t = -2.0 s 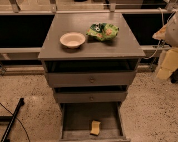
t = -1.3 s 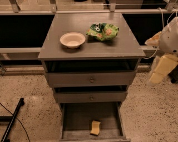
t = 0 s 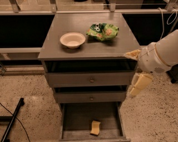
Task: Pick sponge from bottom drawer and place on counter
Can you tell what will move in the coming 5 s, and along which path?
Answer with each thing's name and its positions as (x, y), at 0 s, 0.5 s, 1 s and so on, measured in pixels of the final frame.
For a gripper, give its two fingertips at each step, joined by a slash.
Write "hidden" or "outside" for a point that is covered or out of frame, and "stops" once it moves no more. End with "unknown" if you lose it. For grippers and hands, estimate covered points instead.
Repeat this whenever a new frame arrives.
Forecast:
robot gripper with yellow fingers: (124, 55)/(130, 97) (120, 68)/(124, 104) (119, 69)/(121, 104) (110, 83)/(111, 114) (106, 88)/(104, 118) (106, 89)/(105, 118) (106, 92)/(105, 119) (105, 103)/(105, 128) (105, 107)/(105, 131) (102, 107)/(102, 130) (100, 109)/(100, 130)

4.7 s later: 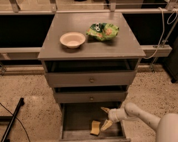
yellow sponge: (95, 128) (95, 128) (95, 128) (95, 128) (94, 128) (95, 127) (99, 125) (104, 122) (114, 112) (124, 98) (135, 84)
robot gripper with yellow fingers: (101, 108)/(102, 130) (100, 109)/(100, 130) (97, 113)/(98, 130) (95, 118)/(96, 129) (93, 120)/(94, 129) (95, 120)/(96, 124) (99, 118)/(100, 121) (107, 116)/(107, 118) (116, 105)/(116, 107) (127, 90)/(127, 92) (138, 75)/(137, 78)

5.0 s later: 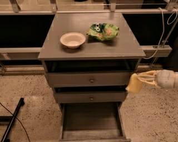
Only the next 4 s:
yellow sponge: (135, 84) (133, 79) (132, 74) (130, 57) (128, 39) (124, 36) (123, 39) (125, 42) (125, 42)
robot gripper with yellow fingers: (138, 75)/(137, 78) (137, 70)/(136, 73) (135, 65)/(135, 68) (133, 47)/(132, 50) (130, 28)/(130, 32) (125, 25)/(124, 28) (124, 28)/(124, 31) (125, 31)/(125, 33) (126, 31)/(126, 34)

